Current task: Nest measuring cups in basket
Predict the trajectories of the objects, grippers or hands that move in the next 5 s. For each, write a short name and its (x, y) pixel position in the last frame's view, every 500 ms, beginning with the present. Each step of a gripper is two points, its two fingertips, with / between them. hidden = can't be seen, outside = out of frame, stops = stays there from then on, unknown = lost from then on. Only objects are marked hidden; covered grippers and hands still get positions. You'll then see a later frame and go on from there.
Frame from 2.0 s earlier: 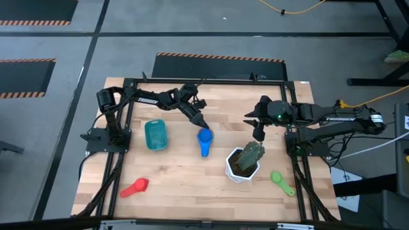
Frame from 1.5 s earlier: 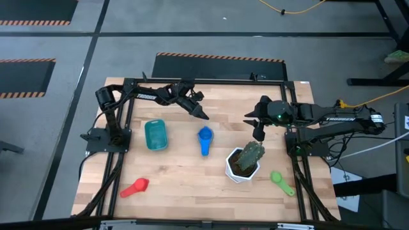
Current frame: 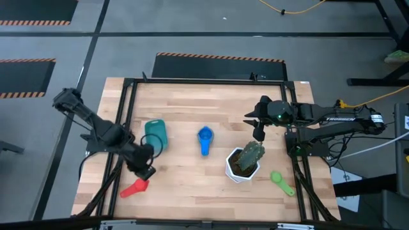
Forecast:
robot's left gripper: (144, 176)/(146, 178) (129, 185)/(135, 189) (120, 192)/(127, 199) (123, 189)/(129, 198) (123, 187)/(127, 197) (120, 188)/(124, 197) (120, 189)/(124, 198) (122, 190)/(127, 199) (122, 195)/(127, 204) (122, 195)/(127, 203) (119, 192)/(126, 200)

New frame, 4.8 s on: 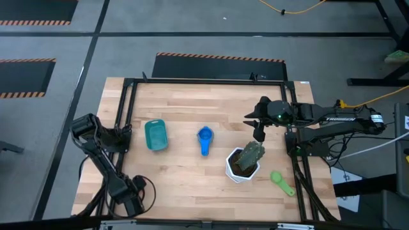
robot's left gripper: (120, 193)/(126, 202) (115, 190)/(121, 198) (122, 193)/(129, 202) (126, 186)/(131, 196) (124, 190)/(128, 200) (120, 191)/(125, 201) (120, 190)/(124, 199) (121, 189)/(125, 199) (120, 189)/(124, 198) (120, 190)/(124, 197) (122, 192)/(123, 194)

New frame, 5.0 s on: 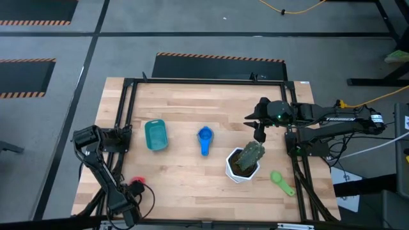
red measuring cup: (133, 188) (142, 184) (151, 180) (157, 179) stops
robot's left gripper: (122, 192)/(123, 194) (126, 192)/(126, 192) (144, 188)/(144, 188) (150, 188)/(150, 188) (148, 185)/(152, 191) (144, 186)/(148, 192) (141, 188)/(145, 193) (140, 186)/(145, 195) (143, 182)/(149, 192) stops

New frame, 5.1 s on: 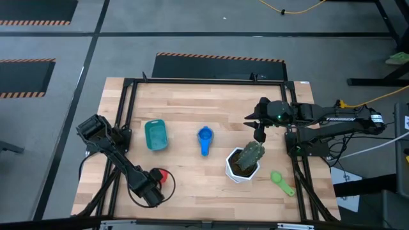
red measuring cup: (157, 180) (158, 180) (184, 173) (191, 153) (197, 133) (202, 120) stops
robot's left gripper: (144, 183)/(148, 190) (147, 186)/(150, 190) (176, 181)/(178, 185) (198, 152)/(199, 157) (203, 132)/(202, 138) (205, 125)/(204, 131) stops
robot's right gripper: (244, 123)/(245, 118) (244, 123)/(245, 118) (244, 123)/(245, 118) (241, 117)/(241, 112) (248, 101)/(249, 93) (229, 109)/(229, 102) (216, 111)/(216, 103) (209, 111)/(210, 104) (210, 110)/(210, 103) (203, 110)/(202, 102) (202, 112)/(201, 104)

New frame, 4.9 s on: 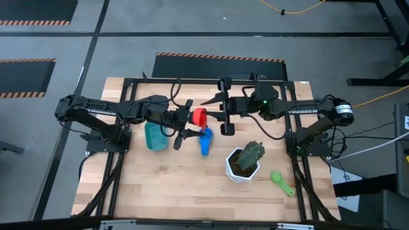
red measuring cup: (200, 119) (202, 118) (203, 116) (204, 111) (204, 125) (206, 135) (206, 138) stops
robot's left gripper: (207, 127)/(206, 133) (207, 127)/(205, 134) (207, 122)/(206, 128) (196, 118)/(197, 124) (186, 122)/(186, 128) stops
robot's right gripper: (202, 111)/(201, 104) (201, 113)/(201, 106) (200, 108)/(200, 107) (203, 102)/(203, 102) (203, 115)/(203, 115) (205, 127)/(206, 127) (208, 130)/(208, 129) (208, 129)/(209, 129) stops

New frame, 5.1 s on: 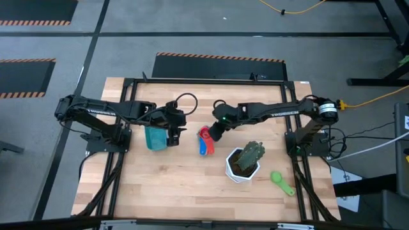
robot's left gripper: (187, 123)/(187, 129) (187, 130)/(187, 135) (189, 138)/(190, 143) (190, 139)/(191, 144) (199, 141)/(201, 145) (203, 141)/(205, 146) (201, 142)/(203, 146) stops
robot's right gripper: (212, 129)/(214, 126) (221, 134)/(223, 131) (220, 138)/(222, 135) (219, 139)/(221, 136) (216, 140)/(218, 137) (214, 143)/(215, 140) (213, 143)/(215, 140) (231, 133)/(232, 130) (265, 134)/(266, 131) (267, 137)/(268, 134) (266, 135)/(269, 130)

